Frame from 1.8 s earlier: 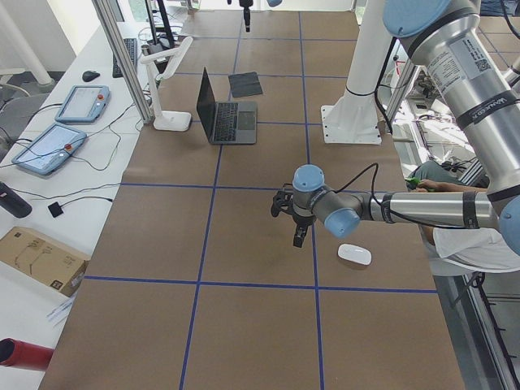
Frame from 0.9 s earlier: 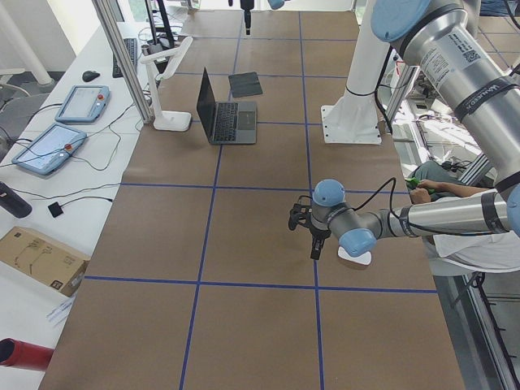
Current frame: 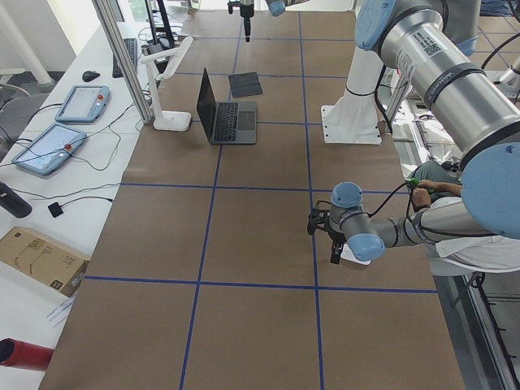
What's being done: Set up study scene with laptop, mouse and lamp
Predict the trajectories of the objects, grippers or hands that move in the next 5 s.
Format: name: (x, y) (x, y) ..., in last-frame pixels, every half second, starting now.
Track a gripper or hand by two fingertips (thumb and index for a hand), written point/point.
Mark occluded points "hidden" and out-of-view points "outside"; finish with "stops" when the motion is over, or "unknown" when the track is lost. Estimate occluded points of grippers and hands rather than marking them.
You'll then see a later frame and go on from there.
white computer mouse: (354, 254) (354, 254) (354, 254) (354, 254) (354, 254) (354, 254) (354, 254) (354, 253) (354, 249) (349, 239) (343, 224)
hand on the right: (416, 182)/(413, 187) (449, 164)/(443, 170) (483, 147)/(473, 153) outside outside outside outside outside outside outside outside
robot's left gripper: (334, 260)/(339, 239) (340, 257)/(344, 235) (345, 258)/(348, 237) (347, 257)/(350, 236) (349, 262)/(352, 240) (349, 263)/(352, 241) (350, 263)/(353, 242) (351, 263)/(354, 245) (351, 259)/(354, 245) (349, 243)/(351, 229) (336, 223)/(338, 209)

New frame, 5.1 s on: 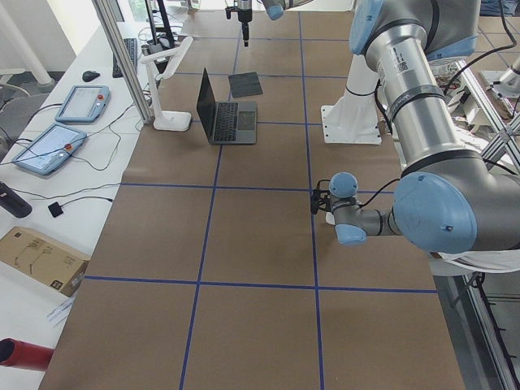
white computer mouse: (341, 220) (316, 188) (295, 157) (279, 128) (263, 102) (253, 87) (251, 84) (249, 82) (248, 84) stops
robot's left gripper: (331, 217)/(333, 203) (311, 193)/(313, 179) (291, 161)/(293, 149) (273, 128)/(275, 118) (260, 104)/(260, 95) (249, 91)/(249, 83) (243, 90)/(243, 83) (248, 87)/(248, 80) (251, 87)/(250, 80) (250, 87)/(250, 78) (250, 85)/(250, 73)

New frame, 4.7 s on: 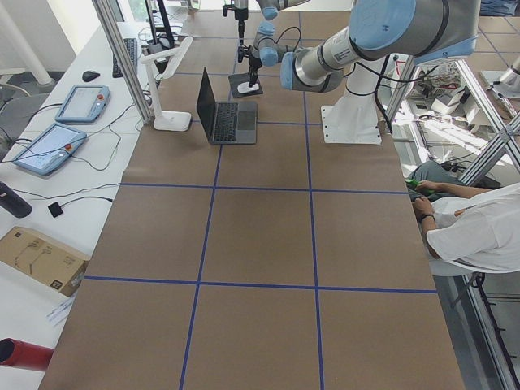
robot's left gripper: (250, 87)/(250, 75) (246, 81)/(247, 69) (244, 88)/(244, 75) (231, 121)/(235, 106) (223, 165)/(232, 148) (216, 202)/(227, 183) (207, 241)/(219, 217) (218, 275)/(227, 247) (212, 276)/(222, 247) (210, 285)/(221, 256) (211, 289)/(221, 260)
robot's right gripper: (242, 43)/(242, 36) (241, 43)/(241, 36) (240, 41)/(240, 34) (238, 37)/(239, 31) (240, 36)/(240, 29) (247, 29)/(247, 23) (255, 24)/(255, 17) (258, 22)/(259, 15) (259, 21)/(260, 15) (259, 16)/(259, 9) (257, 8)/(257, 1)

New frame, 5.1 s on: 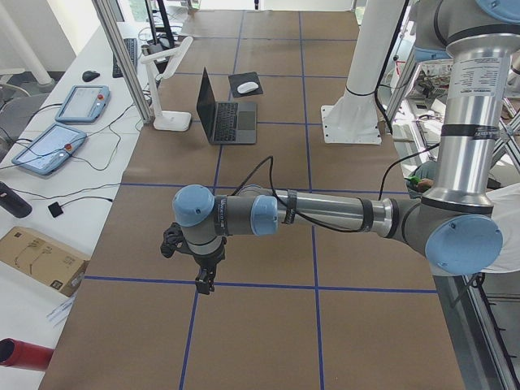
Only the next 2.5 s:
robot's left gripper: (211, 289)/(221, 260) (209, 288)/(220, 259) (207, 281)/(217, 252) stops

